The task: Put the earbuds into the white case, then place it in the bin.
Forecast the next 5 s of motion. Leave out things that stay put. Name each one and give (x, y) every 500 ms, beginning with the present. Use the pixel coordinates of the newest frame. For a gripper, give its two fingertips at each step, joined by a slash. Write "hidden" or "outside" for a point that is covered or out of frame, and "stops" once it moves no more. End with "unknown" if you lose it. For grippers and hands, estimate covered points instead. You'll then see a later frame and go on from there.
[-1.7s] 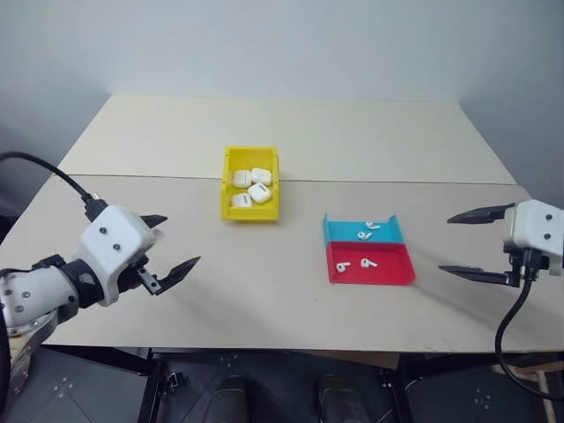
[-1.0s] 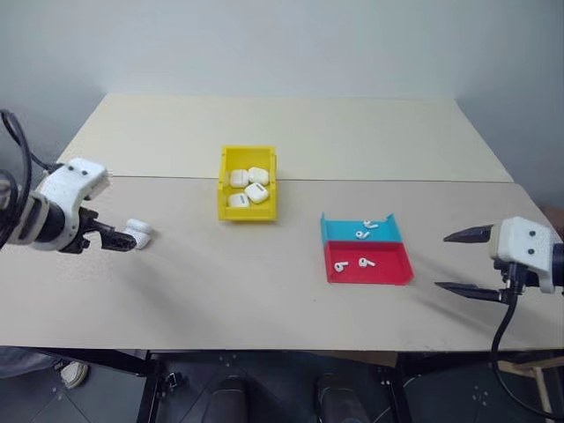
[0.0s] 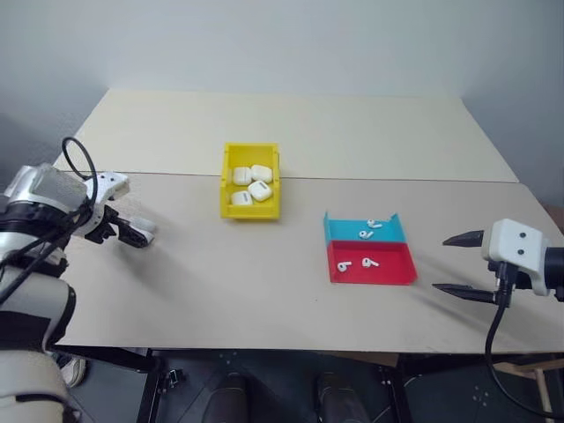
white earbud charging case: (139, 232) (139, 232) (139, 232) (139, 227) (140, 203) (239, 235) (248, 267) (257, 283) stops
left gripper: (129, 224)/(147, 244) (131, 223)/(153, 244) (130, 221)/(156, 243) (132, 219)/(152, 238) (130, 197)/(156, 219) (226, 227)/(259, 254) (238, 254)/(267, 285) (248, 268)/(274, 302) (247, 267)/(273, 300) stops
right gripper: (442, 243)/(432, 285) (443, 245)/(432, 285) (443, 247)/(432, 286) (447, 245)/(435, 286) (455, 238)/(440, 280) (424, 236)/(422, 279) (392, 249)/(389, 278) (370, 251)/(367, 268) (368, 252)/(365, 268) (365, 252)/(364, 268) (363, 257)/(362, 266)

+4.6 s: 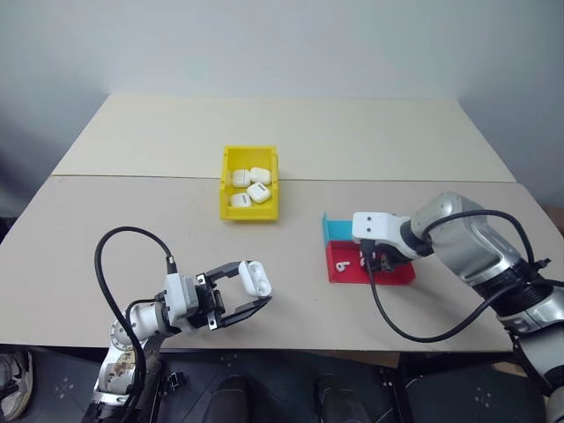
white earbud charging case: (255, 278) (256, 279) (250, 249) (264, 247) (274, 240) (268, 242) (270, 247) (273, 250) (272, 253) (276, 256) (268, 270)
white earbud: (368, 263) (365, 262) (371, 235) (332, 185) (302, 190) (293, 211) (284, 220) (277, 234) (277, 238) (281, 246) (272, 259)
left gripper: (246, 265)/(271, 297) (247, 265)/(272, 297) (239, 238)/(268, 265) (252, 237)/(283, 264) (264, 230)/(294, 261) (258, 233)/(286, 270) (261, 236)/(288, 275) (264, 237)/(291, 278) (264, 240)/(290, 281) (267, 241)/(293, 282) (259, 256)/(283, 294)
right gripper: (365, 253)/(364, 268) (362, 258)/(361, 265) (372, 228)/(368, 240) (331, 177)/(328, 189) (301, 179)/(297, 197) (292, 199)/(288, 219) (283, 209)/(279, 229) (276, 223)/(272, 242) (275, 227)/(271, 246) (278, 225)/(278, 259) (328, 202)/(324, 230)

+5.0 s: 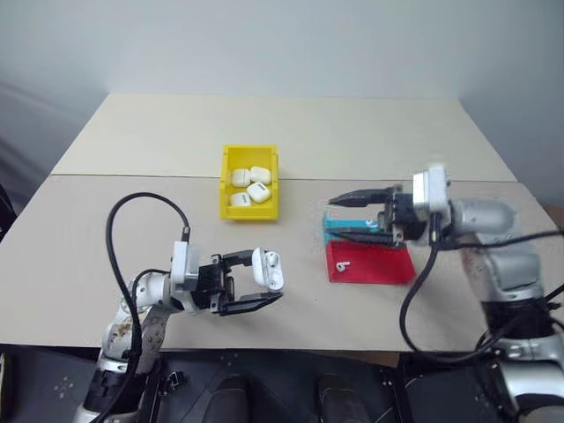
white earbud charging case: (268, 270) (272, 274) (274, 274) (277, 274) (279, 273) (279, 272) (279, 269) (279, 267) (282, 259) (296, 243) (309, 243)
white earbud: (272, 259) (276, 263) (277, 263) (279, 263) (281, 263) (280, 262) (280, 258) (280, 257) (284, 250) (301, 233) (314, 233)
white earbud: hidden (363, 234) (363, 234) (363, 234) (363, 234) (363, 234) (361, 233) (353, 222) (353, 195) (370, 182) (331, 232)
left gripper: (259, 256)/(283, 294) (264, 259)/(288, 298) (266, 259)/(290, 297) (268, 260)/(291, 297) (271, 260)/(293, 297) (271, 259)/(293, 294) (271, 256)/(294, 290) (271, 255)/(294, 288) (273, 247)/(297, 282) (288, 229)/(312, 269) (301, 229)/(323, 269)
right gripper: (328, 202)/(324, 230) (356, 193)/(356, 224) (367, 199)/(372, 225) (355, 212)/(360, 229) (352, 221)/(360, 234) (352, 224)/(360, 235) (353, 226)/(359, 235) (351, 218)/(353, 225) (352, 189)/(350, 200) (371, 173)/(364, 188) (331, 224)/(326, 238)

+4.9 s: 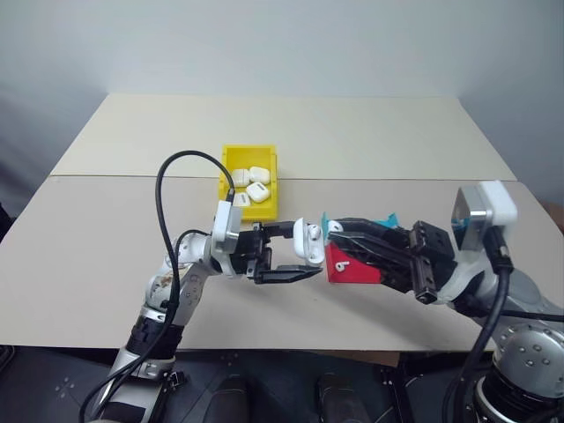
white earbud charging case: (308, 242) (311, 244) (310, 244) (306, 241) (301, 239) (306, 236) (316, 236) (326, 236) (323, 230) (275, 166) (251, 170)
white earbud: (333, 229) (324, 242) (320, 246) (314, 246) (309, 245) (309, 244) hidden hidden hidden hidden hidden
left gripper: (300, 228)/(323, 269) (303, 230)/(325, 271) (302, 230)/(324, 270) (298, 228)/(320, 267) (294, 226)/(316, 263) (299, 224)/(319, 259) (308, 223)/(327, 258) (316, 222)/(335, 256) (314, 217)/(330, 250) (265, 161)/(286, 179) (240, 154)/(266, 164)
right gripper: (333, 221)/(328, 235) (324, 234)/(318, 249) (324, 239)/(320, 255) (329, 241)/(325, 260) (334, 243)/(331, 264) (341, 224)/(337, 244) (323, 226)/(320, 240) (305, 228)/(302, 235) (312, 212)/(310, 216) (348, 194)/(347, 198) (353, 199)/(352, 201)

